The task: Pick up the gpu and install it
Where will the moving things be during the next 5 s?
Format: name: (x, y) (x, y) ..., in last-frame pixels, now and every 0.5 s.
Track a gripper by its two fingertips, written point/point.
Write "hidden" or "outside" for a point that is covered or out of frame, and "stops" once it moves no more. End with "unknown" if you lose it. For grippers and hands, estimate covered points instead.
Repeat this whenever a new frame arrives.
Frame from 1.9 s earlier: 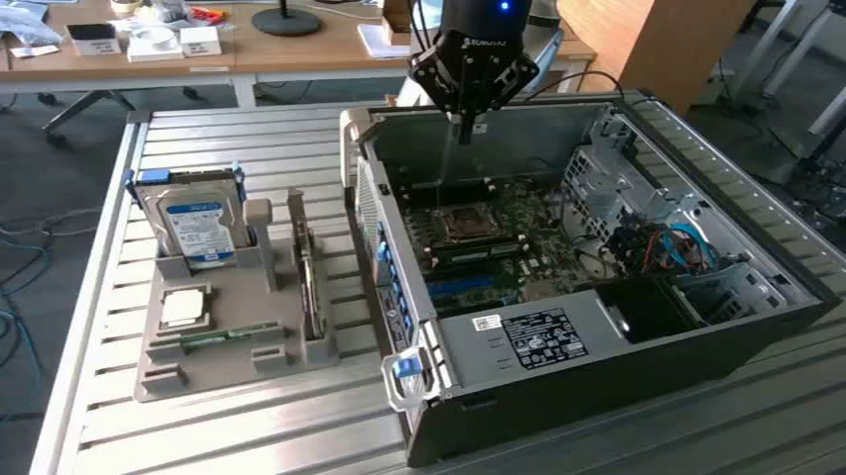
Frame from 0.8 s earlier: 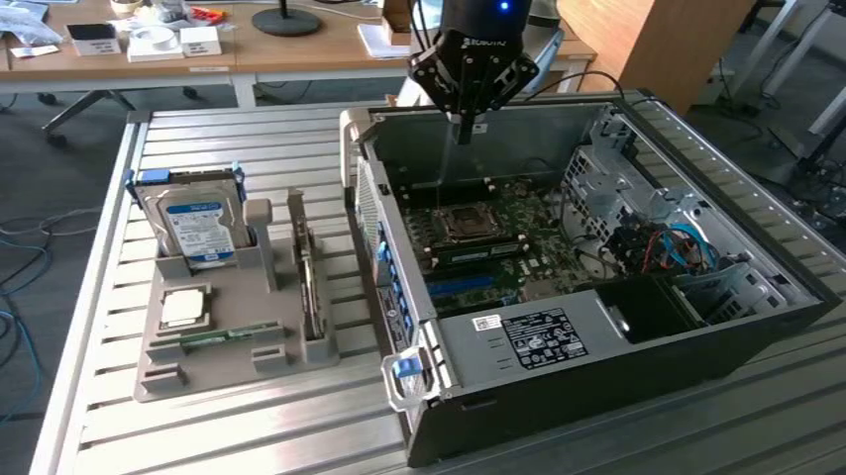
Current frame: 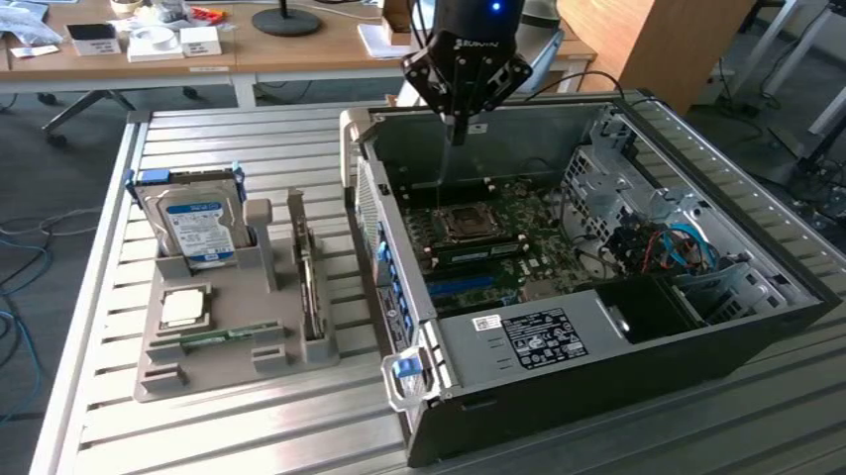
black robot gripper: (455, 144)/(461, 144) (450, 145)/(456, 145) (445, 146)/(452, 146) (440, 146)/(447, 146) (436, 147)/(442, 147) (431, 148)/(438, 148) (427, 149)/(434, 149) (422, 149)/(429, 149) (418, 150)/(425, 150) (414, 150)/(420, 150) (410, 152)/(417, 152)

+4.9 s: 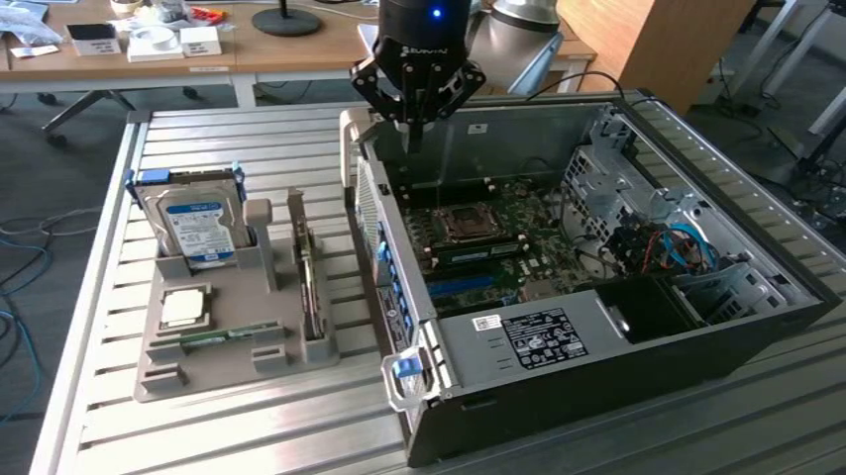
black robot gripper: (411, 152)/(418, 152) (408, 153)/(414, 153) (406, 153)/(412, 153) (406, 153)/(412, 153) (402, 153)/(408, 153) (396, 155)/(402, 155) (391, 155)/(397, 155) (389, 156)/(395, 156) (386, 156)/(393, 156) (383, 156)/(389, 156) (379, 157)/(386, 157)

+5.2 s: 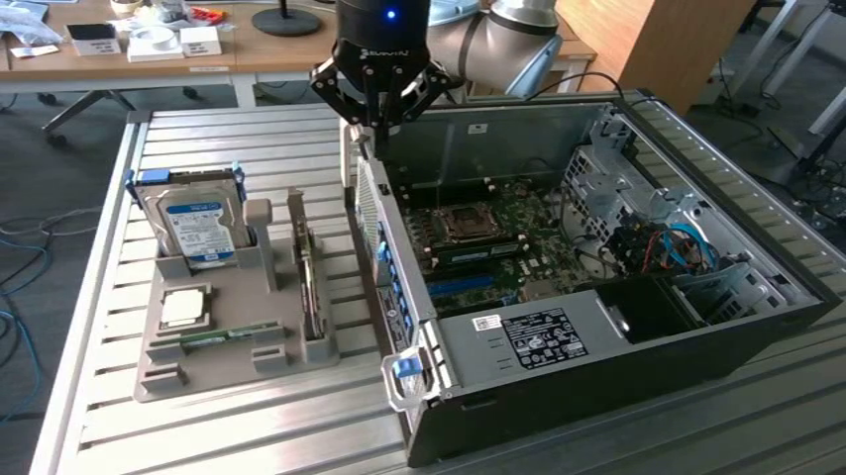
black robot gripper: (378, 157)/(385, 157) (376, 157)/(382, 157) (373, 157)/(379, 157) (370, 157)/(377, 157) (366, 158)/(373, 158) (359, 159)/(367, 159) (350, 160)/(358, 160) (336, 162)/(343, 162) (324, 163)/(331, 163) (310, 165)/(318, 165) (300, 166)/(308, 166)

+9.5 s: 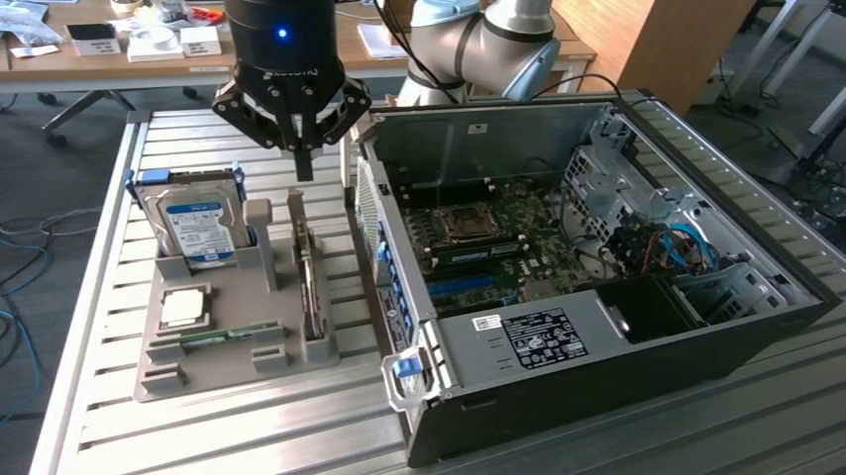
black robot gripper: (301, 179)/(309, 179) (301, 181)/(310, 181) (301, 182)/(310, 182) (301, 183)/(310, 183) (301, 184)/(311, 184) (301, 185)/(311, 185) (301, 187)/(311, 187) (301, 190)/(310, 190) (299, 194)/(307, 194) (297, 198)/(306, 198) (295, 201)/(305, 201)

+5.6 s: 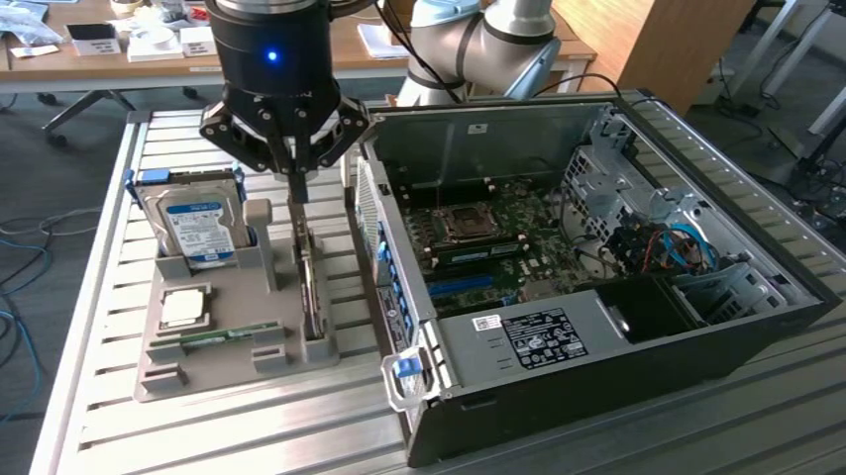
black robot gripper: (295, 202)/(304, 202) (294, 203)/(303, 203) (292, 205)/(302, 205) (292, 206)/(301, 206) (292, 207)/(301, 207) (292, 207)/(301, 207) (283, 207)/(310, 206) (276, 207)/(317, 204) (271, 207)/(322, 203) stops

